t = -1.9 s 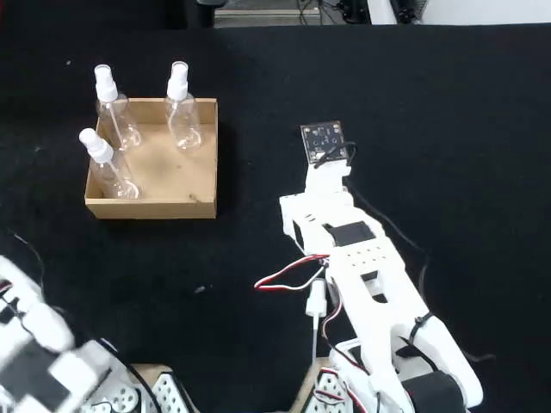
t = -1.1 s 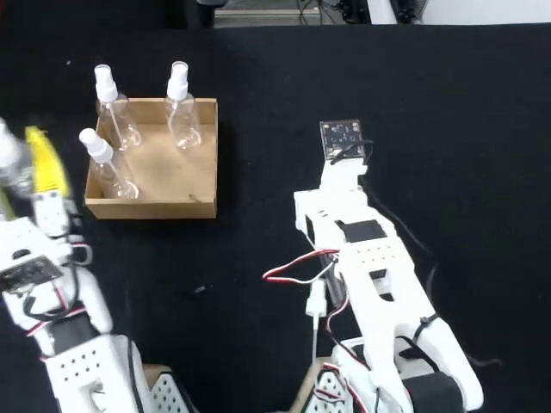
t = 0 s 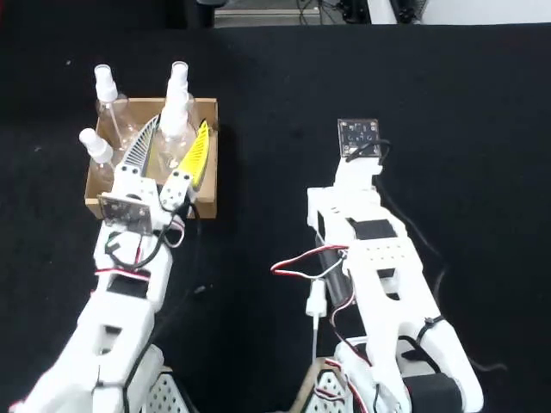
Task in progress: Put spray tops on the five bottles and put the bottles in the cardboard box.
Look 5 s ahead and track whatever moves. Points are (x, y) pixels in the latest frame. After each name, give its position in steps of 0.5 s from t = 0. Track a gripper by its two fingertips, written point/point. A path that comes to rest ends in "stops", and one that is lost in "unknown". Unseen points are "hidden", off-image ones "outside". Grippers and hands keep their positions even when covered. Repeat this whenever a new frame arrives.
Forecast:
clear bottle with spray top: (176, 134) (180, 131) (184, 128) (184, 129) (180, 133) (178, 136) (175, 137) (169, 137) (162, 137) stops
left gripper: (159, 114)/(205, 120) (165, 113)/(208, 116) (171, 111)/(211, 112) (171, 111)/(210, 111) (167, 114)/(206, 113) (165, 120)/(203, 118) (163, 122)/(200, 120) (156, 122)/(194, 119) (149, 121)/(187, 119) stops

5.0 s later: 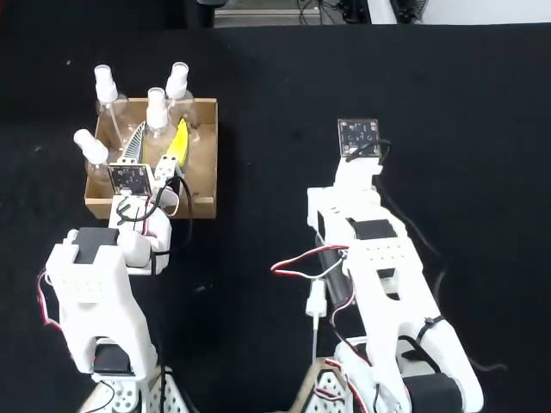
left gripper: (146, 120)/(182, 119) (143, 120)/(180, 118) (141, 120)/(178, 118) (140, 120)/(177, 118) (141, 121)/(181, 118) (140, 123)/(180, 120) (141, 123)/(183, 121) (141, 123)/(185, 122) (141, 122)/(186, 120) (137, 116)/(183, 114) (129, 102)/(178, 100)

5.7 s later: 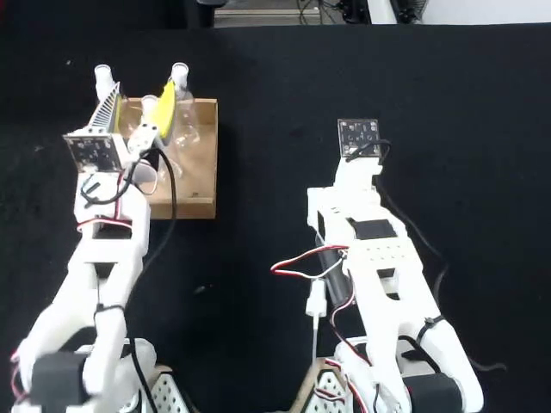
left gripper: (119, 82)/(171, 81) (73, 147)/(105, 138) (27, 212)/(40, 195) (3, 256)/(11, 234) (10, 266)/(37, 247) (14, 273)/(53, 255) stops
right gripper: (337, 198)/(357, 197) (303, 196)/(322, 192) (268, 195)/(287, 188) (234, 188)/(251, 179) (198, 174)/(214, 164) (173, 165)/(188, 154) (169, 164)/(183, 154) (168, 163)/(182, 153) stops

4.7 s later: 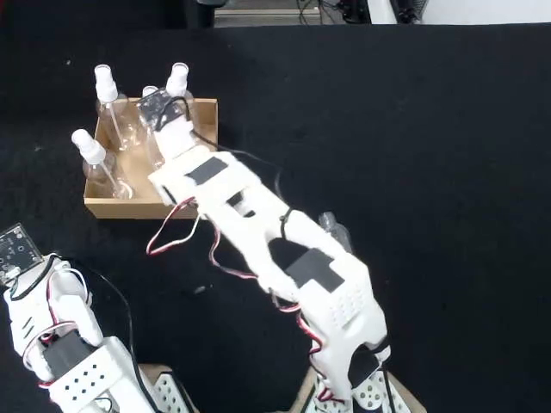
clear bottle with spray top: (156, 134) (151, 134) (145, 134) stops
clear plastic bottle: (337, 261) (337, 261) (337, 261) (337, 261) (337, 261) (337, 261) (340, 264) (336, 266) (275, 246) (242, 260) (237, 263)
left gripper: (14, 273)/(53, 255) (14, 273)/(53, 255) (14, 273)/(53, 255) (14, 273)/(53, 255) (14, 273)/(53, 255) (14, 273)/(53, 255) (14, 273)/(53, 255) (14, 273)/(53, 255) (15, 274)/(54, 256) (19, 272)/(59, 257) (58, 267)/(106, 259)
right gripper: (166, 160)/(181, 150) (165, 159)/(182, 148) (164, 157)/(183, 146) (184, 150)/(204, 139) (237, 134)/(256, 126) (315, 191)/(341, 184) (325, 256)/(361, 242) (319, 271)/(350, 255) (258, 247)/(290, 232) (225, 265)/(260, 246) (249, 277)/(284, 258)

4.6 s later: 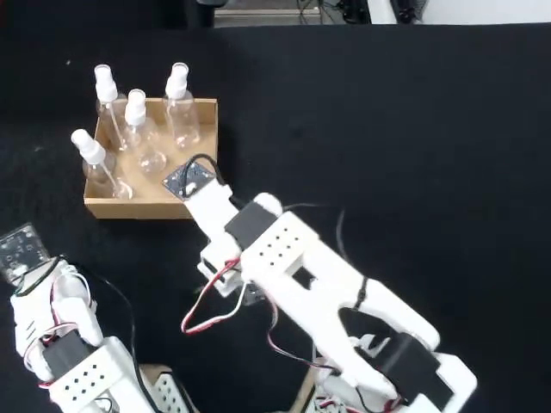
white spray top with tube: (315, 313) (315, 313) (315, 313) (322, 314) hidden hidden (352, 261) (351, 255) (350, 248) stops
left gripper: (20, 272)/(60, 257) (68, 266)/(118, 259) (116, 259)/(175, 260) (126, 258)/(187, 260) (126, 258)/(187, 260) (126, 258)/(187, 260) (126, 258)/(187, 260) (137, 253)/(200, 255) (152, 246)/(216, 248) (167, 243)/(232, 243) (183, 253)/(246, 244)
right gripper: (219, 268)/(254, 249) (257, 279)/(291, 261) (295, 290)/(328, 273) (309, 296)/(331, 285) (323, 265)/(341, 258) (334, 240)/(351, 234) (340, 234)/(358, 230) (343, 221)/(362, 219) (345, 206)/(364, 205) (346, 195)/(366, 195) (345, 199)/(365, 199)

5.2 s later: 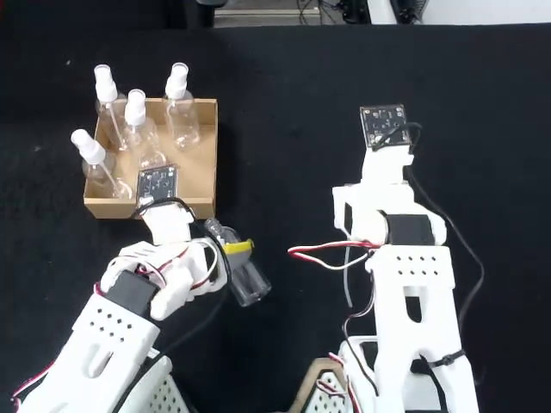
clear plastic bottle: (238, 263) (238, 263) (222, 265) (196, 271) (199, 299) (195, 286) (200, 261) (210, 240) (234, 232) (238, 227) (238, 223)
white spray top with tube: (348, 246) (347, 250) (346, 253) (346, 255) (346, 256) (346, 256) (351, 201) (356, 142) (355, 86) (343, 76) (339, 79)
left gripper: (189, 256)/(252, 244) (201, 265)/(256, 251) (205, 274)/(247, 273) (178, 267)/(211, 283) (182, 292)/(208, 321) (191, 269)/(218, 299) (193, 246)/(223, 271) (201, 225)/(235, 248) (227, 217)/(260, 245) (235, 208)/(266, 234) (236, 197)/(269, 223)
right gripper: (344, 200)/(364, 200) (343, 205)/(363, 205) (343, 207)/(362, 207) (343, 209)/(362, 209) (343, 210)/(362, 210) (343, 210)/(362, 210) (351, 155)/(373, 159) (361, 95)/(387, 101) (365, 38)/(394, 40) (352, 26)/(383, 29) (348, 30)/(379, 32)

